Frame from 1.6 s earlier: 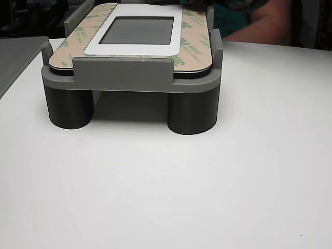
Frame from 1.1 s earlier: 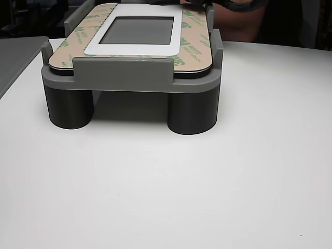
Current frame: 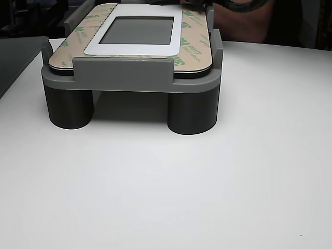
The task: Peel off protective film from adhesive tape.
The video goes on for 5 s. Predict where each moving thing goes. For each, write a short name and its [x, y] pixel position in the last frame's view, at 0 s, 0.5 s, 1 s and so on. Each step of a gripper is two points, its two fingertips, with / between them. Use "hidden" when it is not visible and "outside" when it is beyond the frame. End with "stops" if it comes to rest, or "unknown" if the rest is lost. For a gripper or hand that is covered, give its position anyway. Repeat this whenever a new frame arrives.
left gripper: outside outside outside outside outside outside [114, 3]/[130, 3] [115, 7]/[131, 6] [115, 8]/[130, 8] [115, 10]/[129, 9] [115, 11]/[129, 11]

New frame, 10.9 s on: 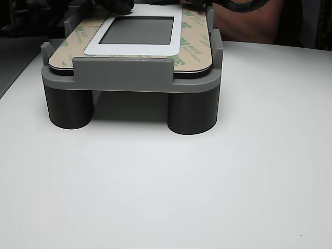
left gripper: [115, 11]/[128, 12] [114, 11]/[126, 12] [112, 11]/[125, 12] [112, 10]/[124, 10] [113, 9]/[125, 8] [114, 8]/[126, 7] [113, 6]/[124, 6] [113, 5]/[123, 5] [113, 7]/[124, 6] [113, 6]/[123, 5] [112, 6]/[122, 5]

